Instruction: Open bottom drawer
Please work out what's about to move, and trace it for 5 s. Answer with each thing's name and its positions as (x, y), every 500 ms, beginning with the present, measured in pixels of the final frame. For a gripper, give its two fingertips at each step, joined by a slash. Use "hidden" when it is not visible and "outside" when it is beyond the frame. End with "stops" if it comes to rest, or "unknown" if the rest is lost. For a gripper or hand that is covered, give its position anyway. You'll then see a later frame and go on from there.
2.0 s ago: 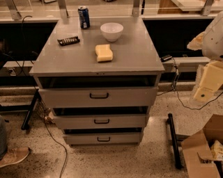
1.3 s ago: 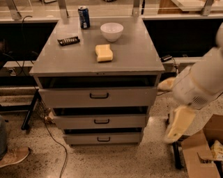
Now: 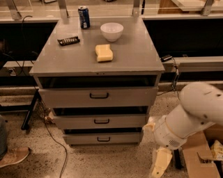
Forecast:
white robot gripper with yellow fingers: (143, 128)/(153, 177) (136, 143)/(146, 177) (132, 153)/(143, 177) (130, 152)/(141, 177) (126, 151)/(135, 177) (123, 147)/(128, 177) (121, 145)/(126, 177) (123, 144)/(127, 175) (126, 140)/(129, 171) (124, 137)/(126, 166) (120, 133)/(124, 162)

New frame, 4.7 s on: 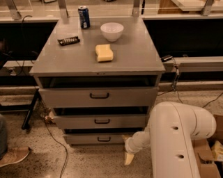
white robot gripper with yellow fingers: (123, 136)/(126, 164) (120, 132)/(124, 161) (121, 130)/(124, 157) (120, 129)/(123, 153) (120, 130)/(122, 151) (121, 132)/(122, 147) (122, 137)/(123, 145) (122, 138)/(123, 145) (122, 138)/(123, 145) (122, 138)/(123, 146) (122, 138)/(124, 154)

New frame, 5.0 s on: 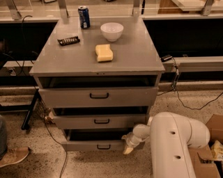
grey drawer with black handle: (103, 140) (103, 140) (103, 140) (103, 141) (103, 142) (103, 143) (103, 144) (103, 145) (103, 146) (103, 148) (103, 149)
white robot gripper with yellow fingers: (122, 138)/(124, 154) (123, 133)/(126, 158) (124, 134)/(126, 159) (124, 137)/(125, 157) (125, 140)/(125, 154) (125, 143)/(125, 152) (125, 144)/(125, 154) (126, 146)/(126, 155) (126, 148)/(126, 158) (127, 152)/(127, 162) (128, 154)/(127, 164)

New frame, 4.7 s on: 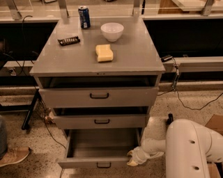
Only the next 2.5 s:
white robot gripper with yellow fingers: (128, 154)/(127, 164) (128, 154)/(127, 165) (128, 157)/(128, 167) (128, 160)/(128, 170) (129, 156)/(130, 174) (131, 153)/(132, 177)

